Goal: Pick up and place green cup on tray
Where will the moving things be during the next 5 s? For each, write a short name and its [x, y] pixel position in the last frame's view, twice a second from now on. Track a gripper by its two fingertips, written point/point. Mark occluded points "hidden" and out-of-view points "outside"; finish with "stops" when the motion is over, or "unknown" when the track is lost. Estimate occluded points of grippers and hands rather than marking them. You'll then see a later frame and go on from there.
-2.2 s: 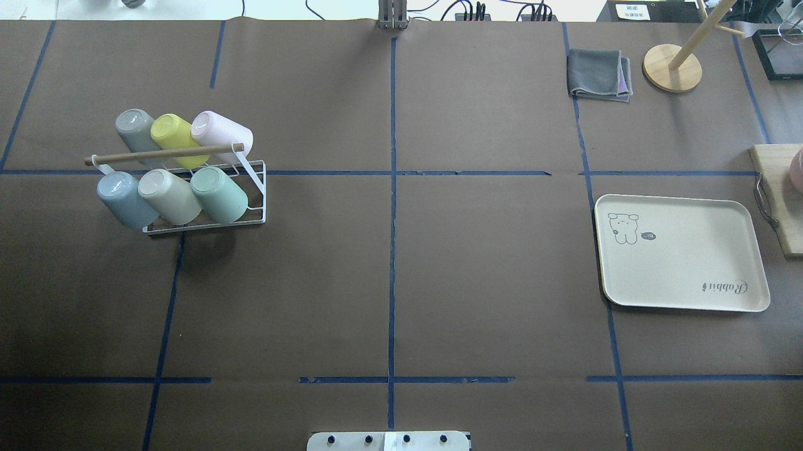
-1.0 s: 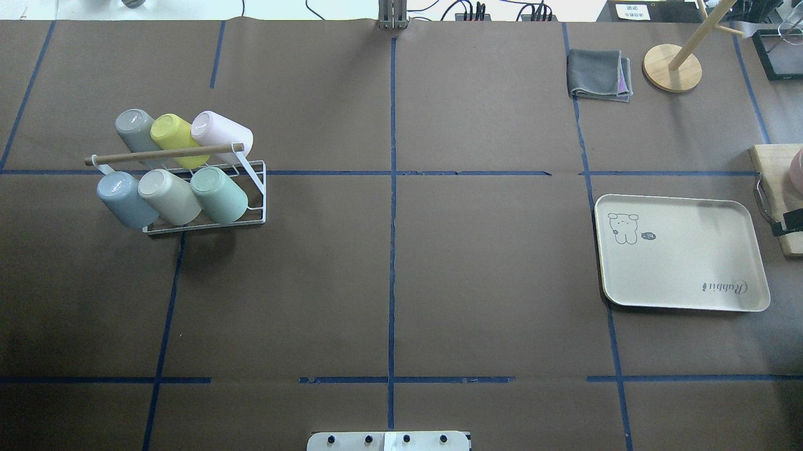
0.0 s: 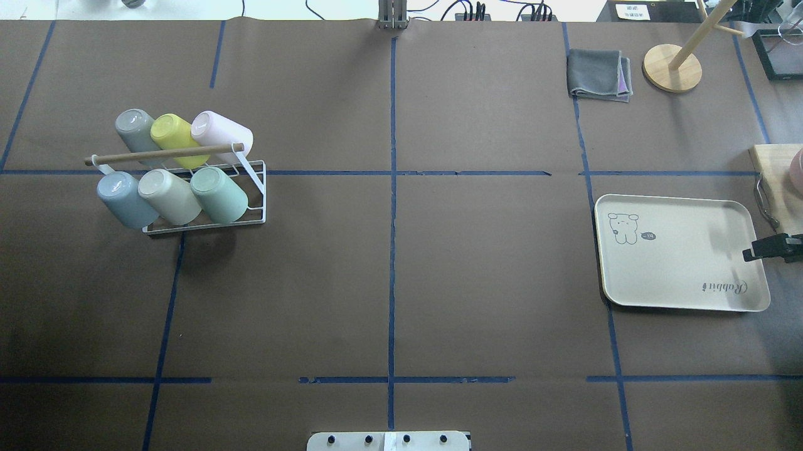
cream rabbit tray: [681, 253] [679, 255] [677, 257] [665, 251] [606, 219] [523, 199] [460, 202] [427, 223] [394, 244] stops
robot's right gripper: [740, 249]/[777, 250] [736, 252]/[764, 252] [747, 252]/[749, 252] [737, 244]/[738, 244] [688, 218]/[690, 218] [576, 201]/[578, 201] [490, 214]/[492, 215] [472, 239]/[474, 239] [471, 249]/[473, 249] [470, 248]/[473, 248] [479, 221]/[511, 224]

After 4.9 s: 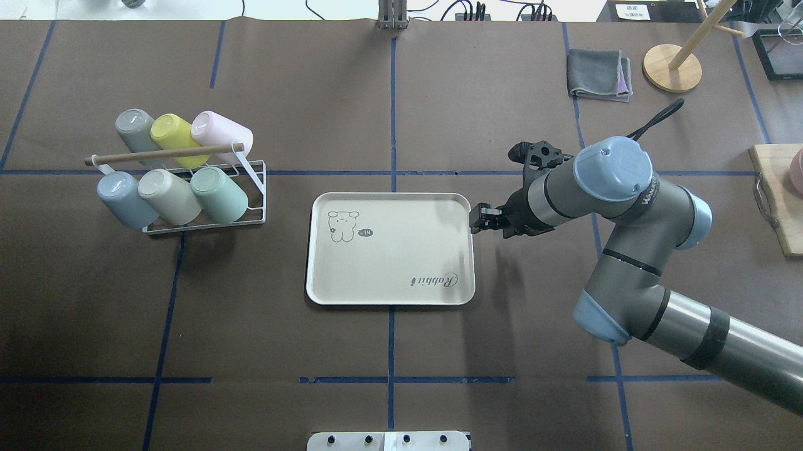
robot's left gripper: outside outside outside outside outside outside outside outside/[33, 86] [94, 33]/[110, 96] [155, 73]/[141, 135] [193, 104]/[150, 147]
robot's right gripper: [474, 230]/[498, 232] [527, 195]/[572, 194] [663, 173]/[711, 158] outside outside outside outside outside outside outside outside

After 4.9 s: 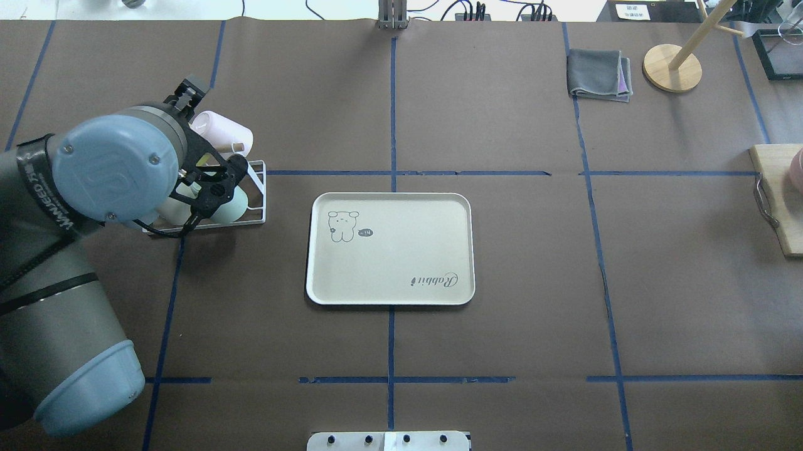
green cup: [220, 194] [220, 194] [220, 194] [220, 194] [220, 194] [220, 194] [220, 194] [219, 194] [216, 188] [210, 175] [203, 166]
robot's left gripper: [188, 99]/[150, 146] [201, 127]/[150, 162] [212, 141]/[162, 173] [221, 158]/[175, 190] [224, 168]/[180, 199] [230, 176]/[188, 205] [237, 179]/[196, 207] [237, 179]/[199, 206] [232, 176]/[205, 196] [231, 164]/[203, 185] [213, 153]/[183, 175]

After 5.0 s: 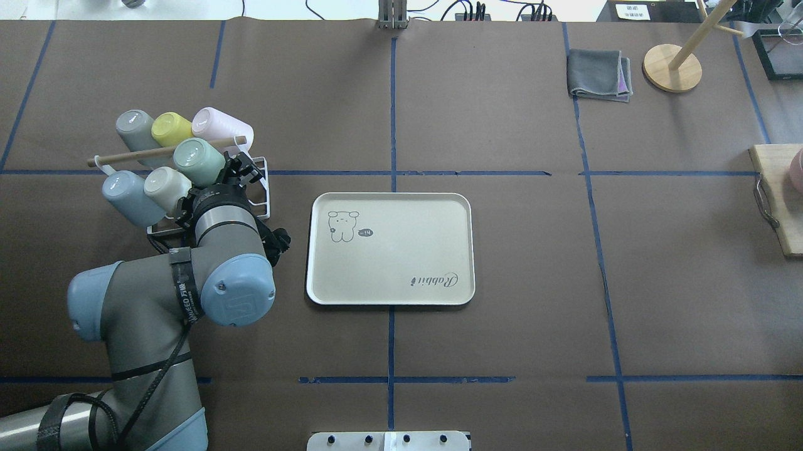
green cup: [203, 165] [181, 162] [194, 168] [232, 176] [269, 183] [308, 192] [348, 203] [381, 207] stops
robot's left gripper: [212, 152]/[182, 175] [205, 138]/[176, 167] [217, 152]/[213, 193] [243, 160]/[262, 200] [279, 165]/[309, 193] [319, 180]/[349, 200] [356, 186]/[385, 202] [375, 186]/[405, 202] [371, 189]/[402, 207] [367, 191]/[401, 210] [365, 193]/[400, 212]

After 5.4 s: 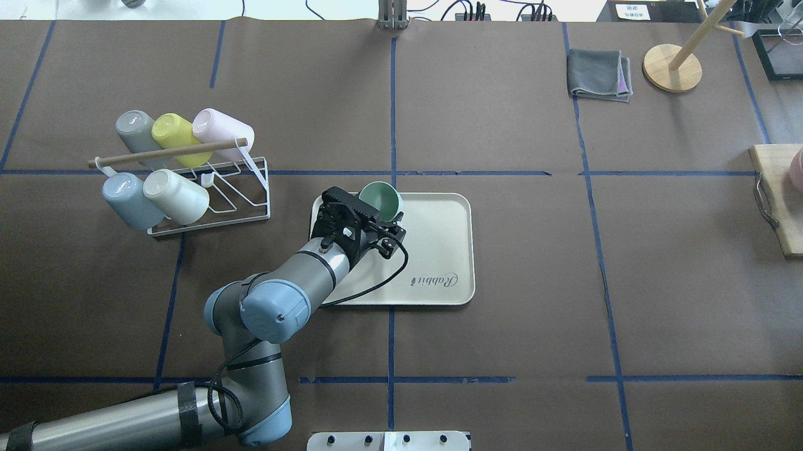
green cup: [378, 205] [381, 212] [383, 220] [379, 227] stops
robot's left gripper: [364, 194]/[399, 214] [367, 199]/[402, 219] [370, 204]/[406, 226] [372, 201]/[409, 229] [368, 196]/[405, 229] [344, 175]/[379, 211] [293, 137]/[323, 184] [197, 95]/[219, 152] [66, 64]/[99, 113] outside outside

